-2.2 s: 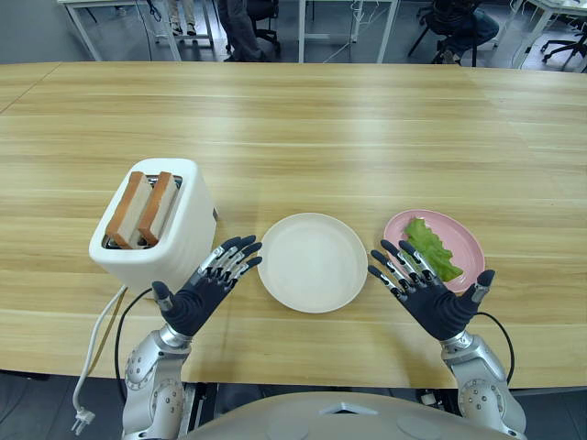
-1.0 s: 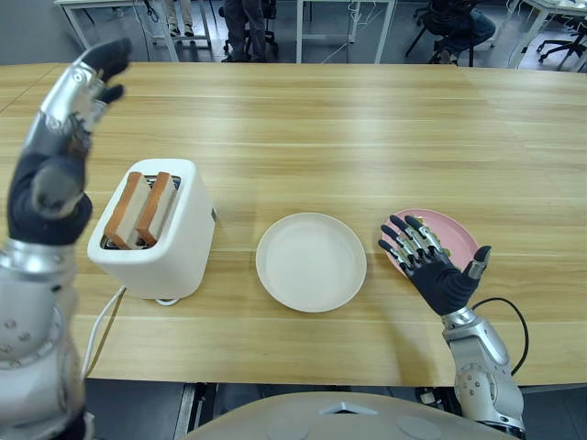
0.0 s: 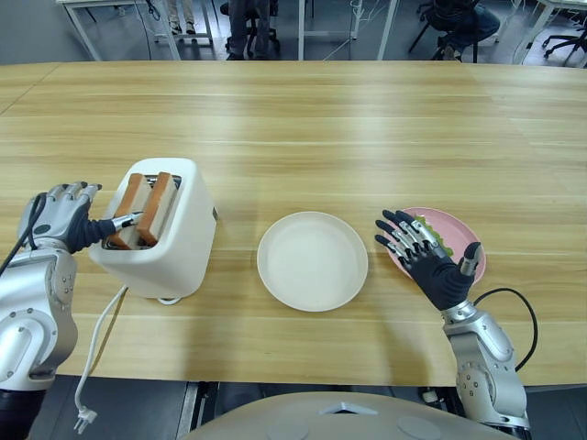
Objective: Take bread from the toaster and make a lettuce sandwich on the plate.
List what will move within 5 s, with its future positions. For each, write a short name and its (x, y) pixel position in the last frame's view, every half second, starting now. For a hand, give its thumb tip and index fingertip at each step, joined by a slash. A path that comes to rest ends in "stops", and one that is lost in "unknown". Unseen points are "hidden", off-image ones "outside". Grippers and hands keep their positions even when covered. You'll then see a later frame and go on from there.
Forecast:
slice of bread: (130, 212) (133, 198) (121, 168) (140, 109) (262, 165) (311, 236) (329, 253) (326, 256) stops
slice of bread: (158, 210) (156, 209) (155, 208) (159, 206) (162, 204) (162, 204) (162, 204) (162, 204) (162, 204) (163, 202) (164, 198)
green lettuce leaf: (429, 250) (429, 250) (429, 250) (433, 251) (434, 248) (442, 242) (445, 238) (435, 218) (365, 199) (337, 215) (323, 239)
white toaster: (154, 229) (156, 227) (157, 226) (162, 225) stops
pink plate: (435, 250) (435, 250) (435, 250) (440, 251) (441, 249) (453, 241) (457, 240) stops
left robot hand: (143, 215)/(100, 186) (138, 203)/(113, 178) (122, 168)/(99, 145) (123, 110)/(88, 90) (237, 163)/(215, 154) (295, 228)/(280, 222) (329, 249)/(309, 221) (323, 239)/(295, 189) (241, 200)/(189, 135) (206, 196)/(160, 144) (185, 201)/(155, 170)
right robot hand: (476, 244)/(397, 212) (476, 241)/(398, 209) (446, 241)/(394, 209) (423, 249)/(419, 207) (425, 269)/(440, 223) (432, 263)/(437, 234) (437, 257)/(435, 234) (433, 226)/(430, 205) (370, 204)/(367, 186) (346, 226)/(340, 206) (334, 258)/(327, 235)

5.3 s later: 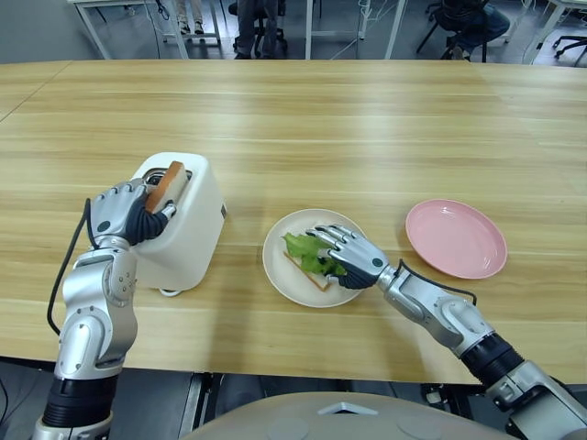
slice of bread: (322, 257) (322, 257) (326, 257) (324, 256) (323, 255) (321, 254) (312, 255) (308, 258) (311, 258) (313, 252) (313, 224)
slice of bread: (164, 196) (152, 149) (291, 151) (301, 186) (311, 220) (317, 248) (309, 252) (304, 251) (308, 251) (309, 244) (310, 217)
green lettuce leaf: (315, 254) (320, 251) (323, 251) (320, 249) (318, 247) (314, 247) (307, 251) (302, 251) (306, 251) (308, 245) (310, 219)
beige plate: (319, 259) (319, 259) (319, 259) (319, 257) (319, 255) (316, 254) (310, 257) (306, 259) (309, 259) (311, 252) (312, 225)
left robot hand: (173, 204)/(152, 185) (148, 149)/(126, 131) (274, 151)/(257, 132) (286, 182)/(272, 165) (298, 213)/(286, 199) (305, 239)/(295, 227) (311, 213)/(288, 162) (267, 209)/(251, 167) (275, 319)/(279, 297) (281, 342)/(291, 329) (291, 279)/(300, 267)
right robot hand: (327, 277)/(318, 253) (319, 280)/(312, 223) (374, 270)/(379, 184) (361, 283)/(358, 210) (348, 295)/(337, 235) (336, 303)/(317, 257) (326, 287)/(310, 254) (320, 276)/(311, 257) (345, 335)/(336, 325) (342, 340)/(333, 331) (327, 283)/(320, 272)

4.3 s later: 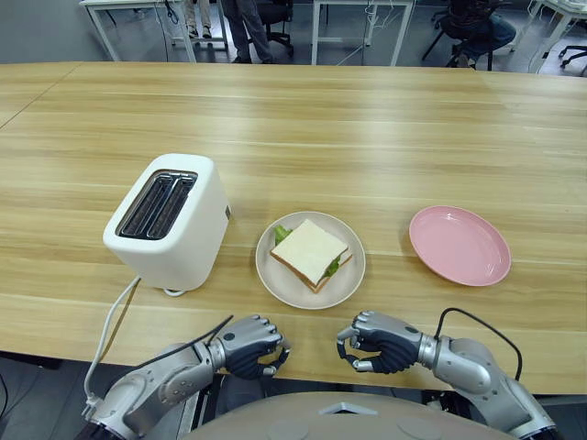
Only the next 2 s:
slice of bread: (313, 258) (313, 241) (313, 199) stops
slice of bread: (309, 251) (310, 234) (311, 192) stops
green lettuce leaf: (307, 251) (309, 235) (311, 195) stops
beige plate: (310, 259) (312, 241) (313, 200) stops
left robot hand: (274, 369)/(284, 357) (292, 301)/(301, 288) (290, 246)/(298, 236) (262, 259)/(279, 231) (235, 272)/(260, 225)
right robot hand: (351, 363)/(341, 355) (327, 305)/(320, 295) (327, 248)/(320, 238) (379, 265)/(351, 228) (431, 282)/(382, 217)

